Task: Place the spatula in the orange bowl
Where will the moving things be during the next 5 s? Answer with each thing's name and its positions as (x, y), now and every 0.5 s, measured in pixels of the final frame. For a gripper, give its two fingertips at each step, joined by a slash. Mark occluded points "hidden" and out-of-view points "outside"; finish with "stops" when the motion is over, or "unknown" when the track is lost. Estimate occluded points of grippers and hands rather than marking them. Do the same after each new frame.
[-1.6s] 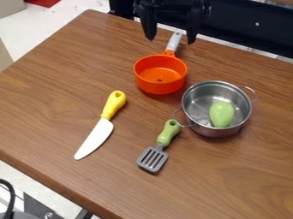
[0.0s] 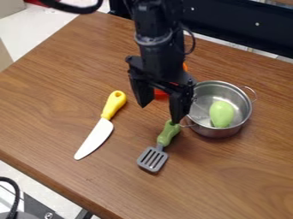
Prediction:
green-handled grey spatula: (159, 147) (159, 147) (159, 147) (155, 143) (146, 138) (138, 132) (131, 105) (128, 75) (140, 55) (163, 54) (168, 59)
black robot gripper: (143, 107)/(176, 123) (145, 118)/(179, 135) (149, 128)/(182, 145) (148, 130)/(176, 144) (142, 128)/(163, 138) (136, 126)/(150, 131) (127, 101)/(141, 104) (123, 72)/(139, 74) (134, 53)/(150, 55) (158, 50)/(173, 52) (162, 55)/(177, 57)

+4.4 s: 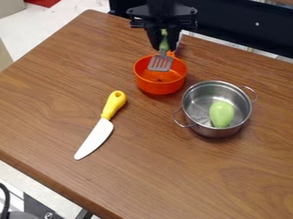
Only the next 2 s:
green-handled grey spatula: (163, 53) (167, 58) (168, 66) stops
black robot gripper: (157, 49)/(172, 51) (161, 54)/(176, 56) (158, 58)/(178, 61) (150, 54)/(183, 59) (146, 52)/(180, 56)

